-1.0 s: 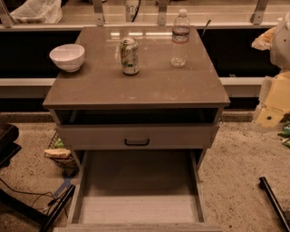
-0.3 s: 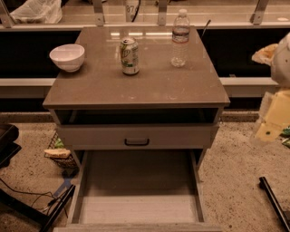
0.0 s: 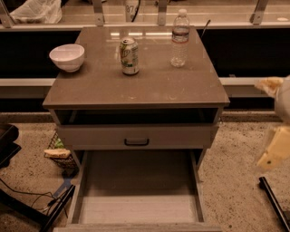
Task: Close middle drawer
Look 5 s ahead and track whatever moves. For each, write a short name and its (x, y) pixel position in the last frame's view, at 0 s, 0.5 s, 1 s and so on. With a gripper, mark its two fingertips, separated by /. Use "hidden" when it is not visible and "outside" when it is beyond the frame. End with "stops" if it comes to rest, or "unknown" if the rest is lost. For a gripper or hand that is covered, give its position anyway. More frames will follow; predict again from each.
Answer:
robot gripper: (255, 85)/(258, 166) (249, 122)/(247, 190) (238, 163)/(237, 209) (226, 206)/(226, 225) (220, 224)/(222, 230) (219, 228)/(221, 230) outside outside outside outside outside

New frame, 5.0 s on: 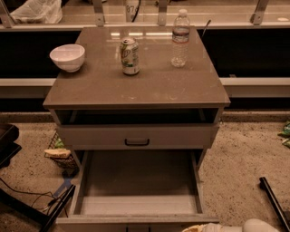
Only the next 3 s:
gray drawer with black handle: (138, 191) (138, 187) (138, 183) (138, 179) (137, 174) (137, 169) (137, 164)
robot gripper: outside outside outside (160, 202)/(160, 206) (159, 197)/(159, 202) (158, 182)/(158, 186) (157, 167)/(158, 170)

